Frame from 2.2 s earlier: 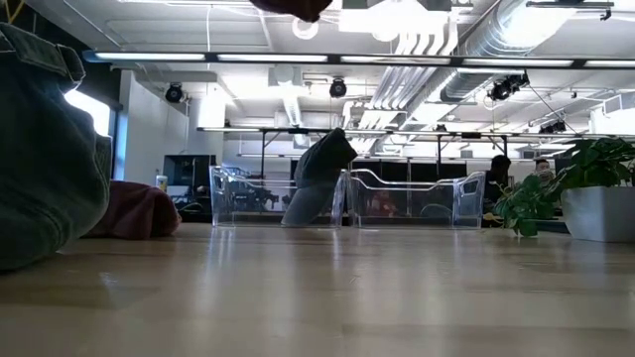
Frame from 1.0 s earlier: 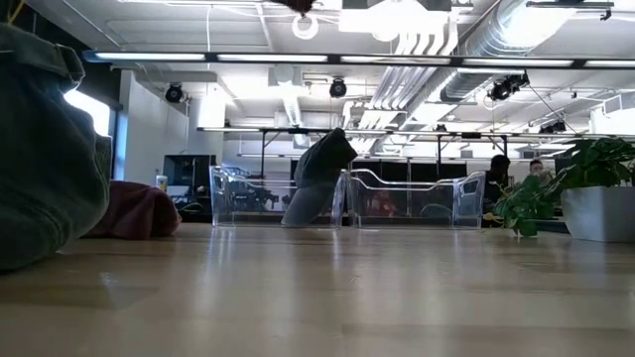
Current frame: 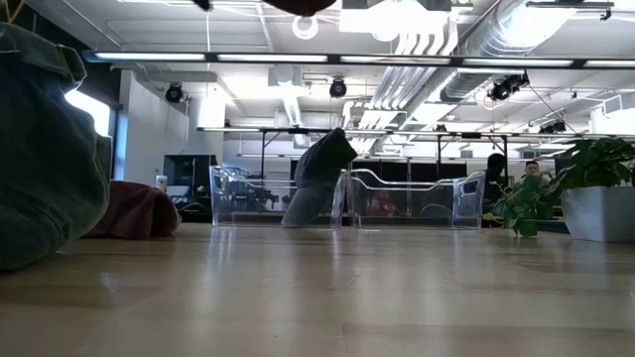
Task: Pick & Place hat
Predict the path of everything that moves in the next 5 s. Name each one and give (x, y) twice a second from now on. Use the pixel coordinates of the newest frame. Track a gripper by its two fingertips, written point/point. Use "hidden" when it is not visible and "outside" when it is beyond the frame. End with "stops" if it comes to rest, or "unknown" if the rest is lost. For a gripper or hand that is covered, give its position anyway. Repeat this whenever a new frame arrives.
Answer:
robot's left gripper: (213, 8)/(213, 8) outside outside outside outside outside outside outside outside outside outside

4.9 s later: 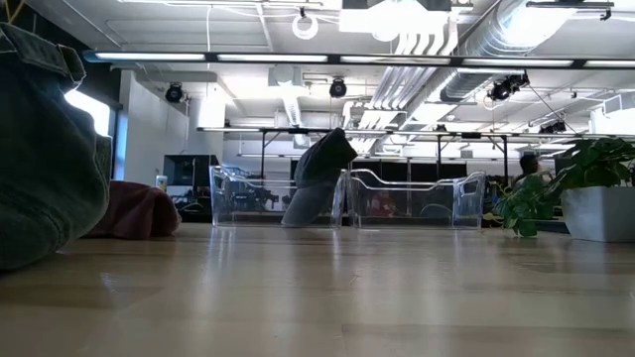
maroon baseball cap: hidden hidden hidden hidden hidden (296, 61) (363, 77) (361, 89) (364, 102) (369, 68) (364, 57)
robot's left gripper: outside (287, 3)/outside outside outside outside (306, 25)/(306, 24) (322, 41)/(322, 41) (331, 49)/(331, 49) (332, 44)/(332, 43) (315, 14)/(315, 14) outside
robot's right gripper: outside outside outside outside outside outside outside (344, 1)/(350, 21) (339, 39)/(343, 43) (381, 28)/(381, 28) (376, 29)/(376, 29)

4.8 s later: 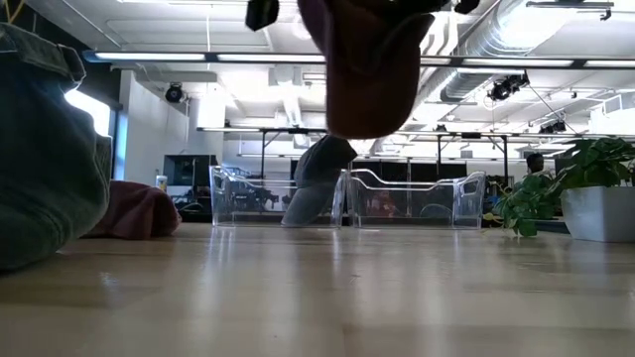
maroon baseball cap: (367, 57) (360, 59) (392, 74) (409, 105) (422, 139) (430, 159) (430, 158) (429, 159) (432, 170) (435, 184) (432, 186)
robot's left gripper: outside outside (316, 18)/outside (312, 20)/outside (313, 21)/outside (361, 66)/(372, 54) (392, 122)/(406, 115) (408, 126)/(418, 122) (411, 130)/(412, 130) (407, 129)/(407, 128) (367, 84)/(368, 84)
robot's right gripper: (388, 28)/(388, 27) (366, 36)/(366, 36) (371, 34)/(371, 34) (401, 62)/(400, 62) (423, 105)/(423, 105) (420, 117)/(420, 116) (418, 113)/(418, 113) (418, 112)/(418, 112) (424, 106)/(424, 105) (437, 80)/(451, 94) (456, 151)/(478, 161)

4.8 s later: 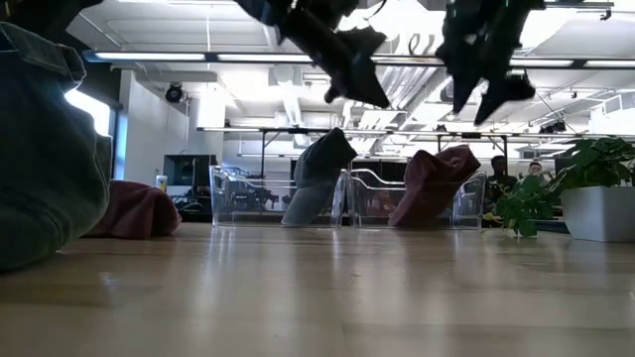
maroon baseball cap: (433, 185) (430, 186) (430, 183) (433, 173) (436, 164) (443, 161) (455, 167) (456, 179) stops
robot's left gripper: (385, 103)/(385, 103) (346, 80)/(346, 79) (331, 65)/(331, 65) (331, 63)/(331, 63) (327, 62)/(328, 62) (326, 64)/(326, 63) (305, 50)/(305, 50) (236, 47)/(236, 46) (189, 80)/(189, 80) (133, 127)/(134, 127) (86, 110)/(82, 82)
robot's right gripper: (456, 118)/(476, 129) (440, 161)/(460, 173) (434, 137)/(435, 138) (437, 131)/(437, 132) (434, 118)/(434, 118) (442, 125)/(442, 125) (451, 132)/(452, 132) (462, 139)/(465, 139) (396, 85)/(404, 92) (351, 37)/(355, 49) (389, 53)/(390, 70)

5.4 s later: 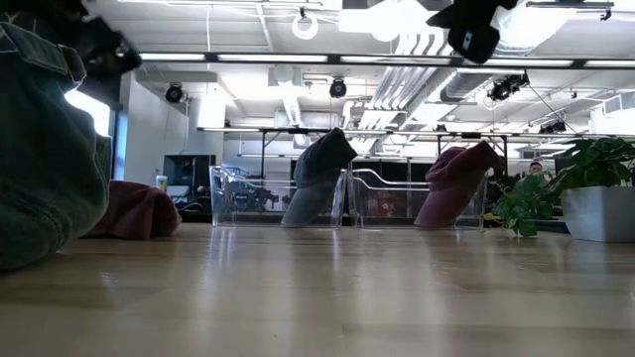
olive green baseball cap: (40, 154) (79, 130) (119, 107) (198, 100) (276, 93) (344, 98) (369, 149) (389, 192) (397, 209) (400, 209) (405, 209)
robot's left gripper: (61, 69)/outside (152, 139)/(110, 142) (241, 4)/(241, 4) outside outside outside (399, 53)/(398, 52) (292, 81)/(296, 74) (229, 67)/(231, 61) (276, 100)/(281, 87) (337, 150)/(344, 137)
robot's right gripper: outside/(425, 23) outside/(434, 2) outside outside outside outside outside outside (401, 32)/(401, 36) (398, 149)/(399, 150) (432, 178)/(433, 178)

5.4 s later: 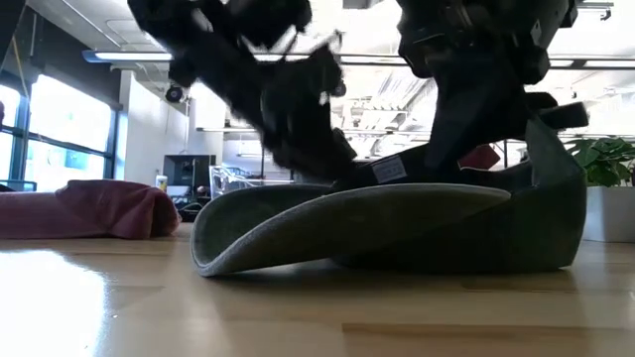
olive green baseball cap: (409, 209) (417, 186) (411, 173) (393, 176) (389, 178) (377, 146) (383, 144) (330, 159) (353, 134) (375, 110) (389, 95)
robot's left gripper: (351, 187)/(359, 180) (378, 167)/(379, 165) (404, 84)/(405, 84) (392, 93)/(392, 93) (386, 95)/(386, 95) (398, 52)/(398, 52) (374, 68)/(374, 68) (350, 85)/(350, 85) (367, 62)/(367, 62) (384, 19)/(384, 19) outside
robot's right gripper: (431, 165)/(431, 165) (432, 158)/(432, 158) (465, 140)/(465, 140) (405, 175)/(405, 175) (386, 175)/(386, 175) (418, 173)/(418, 173) (391, 134)/(391, 134) (431, 23)/(431, 23) (501, 25)/(502, 36) (485, 65)/(469, 107) (445, 86)/(426, 113)

